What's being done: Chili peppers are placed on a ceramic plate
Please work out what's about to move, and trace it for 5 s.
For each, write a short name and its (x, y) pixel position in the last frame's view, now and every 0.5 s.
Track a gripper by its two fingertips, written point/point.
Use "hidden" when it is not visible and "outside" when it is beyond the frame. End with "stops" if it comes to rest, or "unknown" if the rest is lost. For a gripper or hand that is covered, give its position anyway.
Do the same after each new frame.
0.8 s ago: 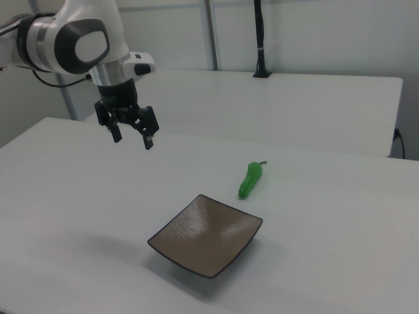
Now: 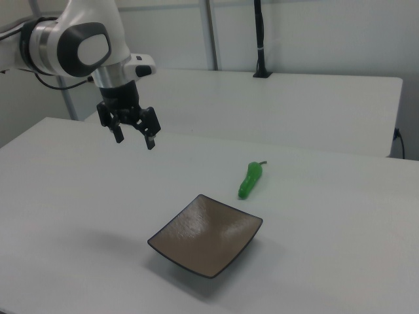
green chili pepper: (251, 179) (251, 179) (251, 179) (251, 179) (251, 179) (251, 179) (251, 178) (249, 177) (250, 167) (233, 178) (217, 189)
gripper: (151, 147)/(123, 141) (164, 142)/(138, 135) (194, 137)/(168, 132) (229, 152)/(205, 145) (250, 164)/(226, 157) (260, 171)/(236, 164) (264, 178)/(243, 172) (257, 177)/(248, 174) (258, 166)/(248, 163) (249, 165)/(238, 162) (226, 189)/(215, 185)

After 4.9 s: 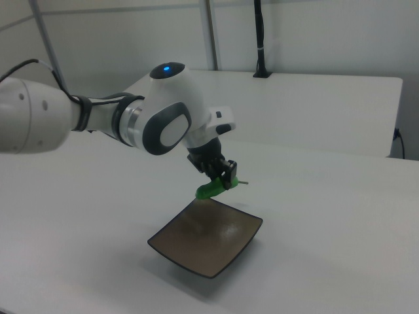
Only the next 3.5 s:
green chili pepper: (218, 187) (209, 202) (211, 219) (215, 231) stops
gripper: (229, 187)/(218, 183) (218, 201)/(208, 197) (220, 209)/(203, 202) (224, 208)/(197, 198) (208, 194)/(180, 184) (162, 156)/(134, 150) (133, 140)/(104, 137) (129, 145)/(100, 141)

